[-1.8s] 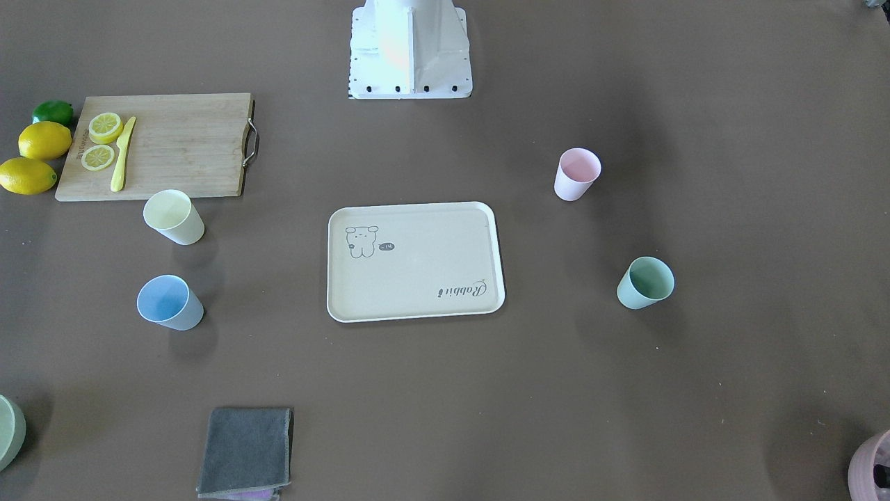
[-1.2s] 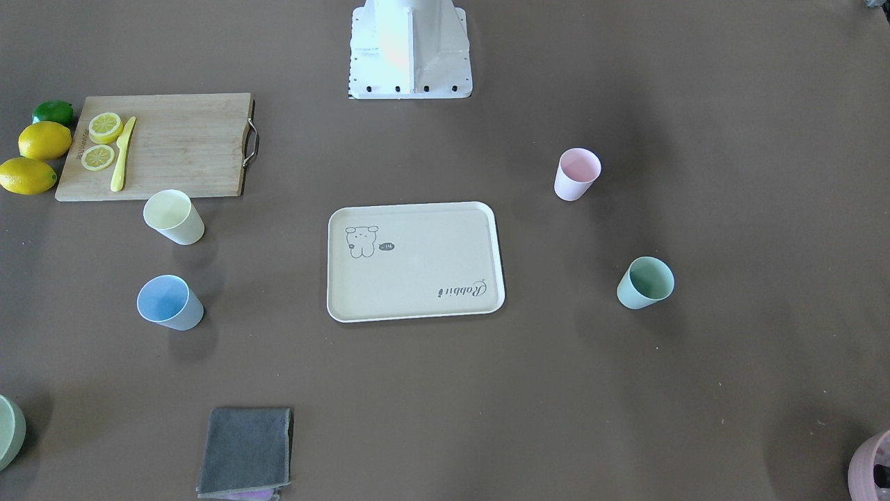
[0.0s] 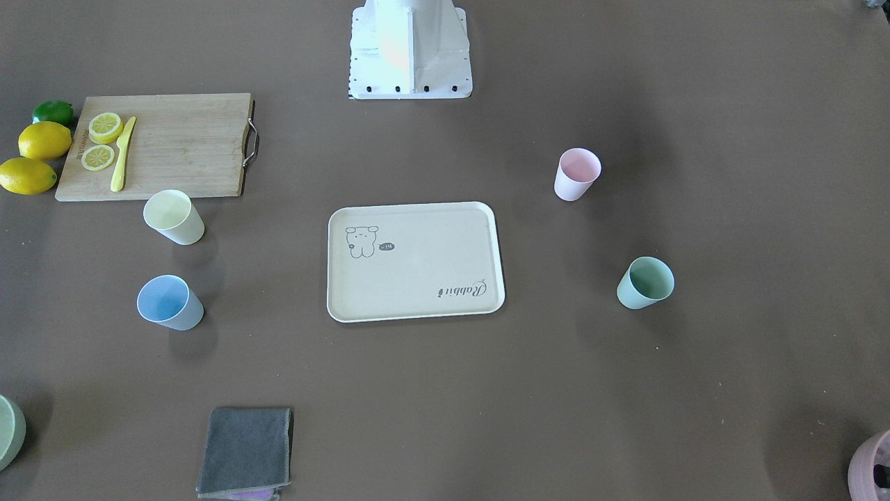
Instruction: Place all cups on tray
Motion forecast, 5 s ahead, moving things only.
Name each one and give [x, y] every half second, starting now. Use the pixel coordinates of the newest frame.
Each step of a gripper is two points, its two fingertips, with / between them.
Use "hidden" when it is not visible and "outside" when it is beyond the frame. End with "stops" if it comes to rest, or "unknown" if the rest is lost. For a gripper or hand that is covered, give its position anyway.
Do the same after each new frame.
cream cup: [174, 217] [174, 217] [174, 217] [174, 217] [174, 217] [174, 217] [177, 217] [209, 212] [248, 205] [313, 213] [343, 213]
robot's left gripper: outside outside outside outside outside outside outside outside outside/[846, 209] [788, 205]/[744, 205] [744, 193]/[701, 191]
robot's right gripper: outside outside [42, 228]/outside [134, 224]/[80, 226] [161, 216]/[109, 218] [175, 213]/[131, 215] [170, 220]/[156, 220] [177, 212]/[176, 212] [230, 210]/[228, 210] [300, 215]/[299, 215] [338, 221]/[336, 221]

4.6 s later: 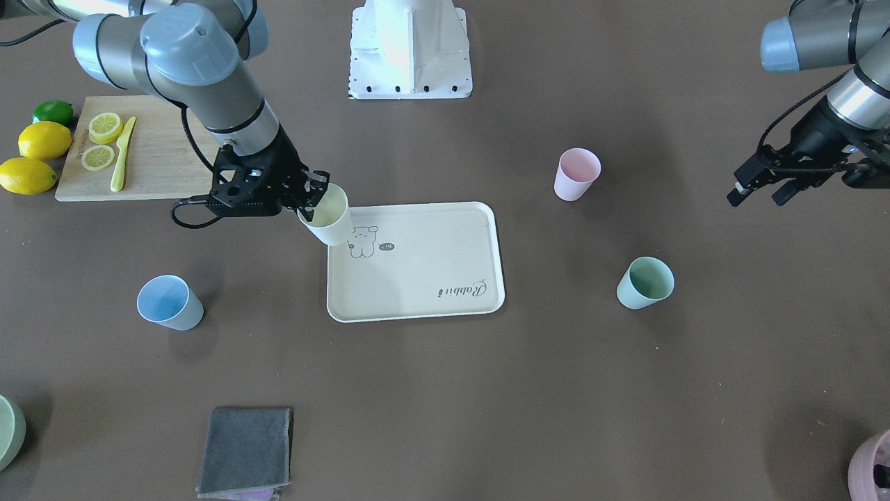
cream cup: [327, 214] [347, 213] [365, 212] [363, 215] stops
pink cup: [577, 174] [577, 174] [577, 174] [577, 174] [577, 174] [577, 174] [577, 174] [568, 175] [531, 180] [500, 196] [469, 214]
robot's left gripper: [775, 204]/[732, 204] [738, 189]/[695, 187] [718, 179]/[676, 175] [689, 171]/[646, 167] [655, 159]/[614, 156] [628, 162]/[588, 161] [607, 179]/[578, 179] [590, 176]/[588, 176] [554, 182]/[552, 182] [504, 202]/[503, 202] [488, 213]/[487, 213]
robot's right gripper: [312, 218]/[310, 218] [342, 220]/[340, 220] [351, 214]/[350, 215] [350, 222]/[342, 222] [366, 223]/[319, 223] [349, 220]/[296, 219] [327, 227]/[273, 226] [260, 244]/[201, 242] [178, 268]/[116, 267] [152, 310]/[90, 310] [149, 326]/[89, 326]

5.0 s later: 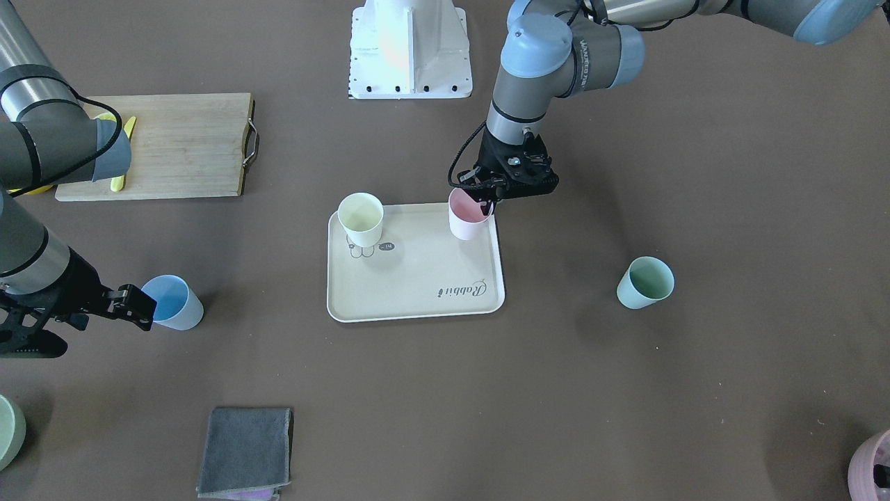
blue cup: [170, 302] [170, 302] [170, 302] [170, 302] [170, 302] [192, 296] [228, 288] [306, 287] [359, 285] [368, 283] [368, 282]
robot's left gripper: [488, 213]/[486, 213] [485, 219]/[484, 219] [492, 212]/[467, 215] [500, 201]/[453, 204] [501, 199]/[453, 201] [524, 196]/[473, 197] [621, 226]/[564, 226] [748, 266]/[684, 263] [797, 294]/[733, 288] [797, 301]/[734, 295] [736, 296]/[681, 292]
robot's right gripper: [149, 326]/[89, 326] [151, 322]/[92, 322] [155, 314]/[97, 314] [165, 307]/[109, 307] [172, 301]/[131, 302] [170, 301]/[168, 301] [211, 293]/[209, 293] [298, 290]/[296, 290] [344, 290]/[342, 290] [354, 283]/[352, 283] [360, 291]/[327, 290]

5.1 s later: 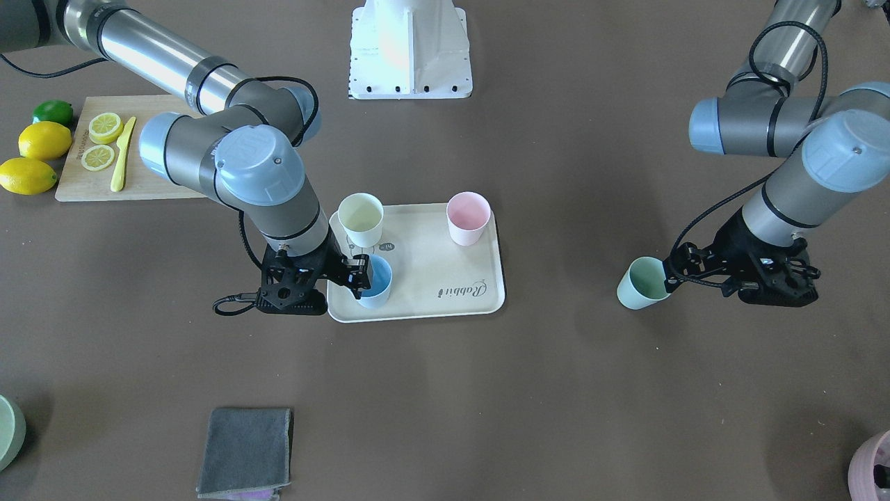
green cup: [645, 283] [645, 284] [645, 285] [644, 286] [574, 276] [504, 266] [474, 265] [472, 272] stops
robot's left gripper: [722, 294]/[669, 290] [702, 286]/[653, 282] [684, 292]/[655, 289] [666, 294]/[664, 294] [630, 297]/[628, 297] [525, 273]/[523, 273] [485, 263]/[483, 263] [491, 275]/[488, 275] [522, 261]/[480, 260] [665, 229]/[608, 226] [883, 238]/[818, 235]
robot's right gripper: [357, 295]/[317, 294] [342, 304]/[286, 301] [327, 312]/[269, 308] [306, 320]/[248, 316] [241, 334]/[182, 330] [140, 340]/[78, 341] [85, 340]/[20, 344] [82, 340]/[17, 344] [75, 338]/[11, 341] [30, 308]/outside outside

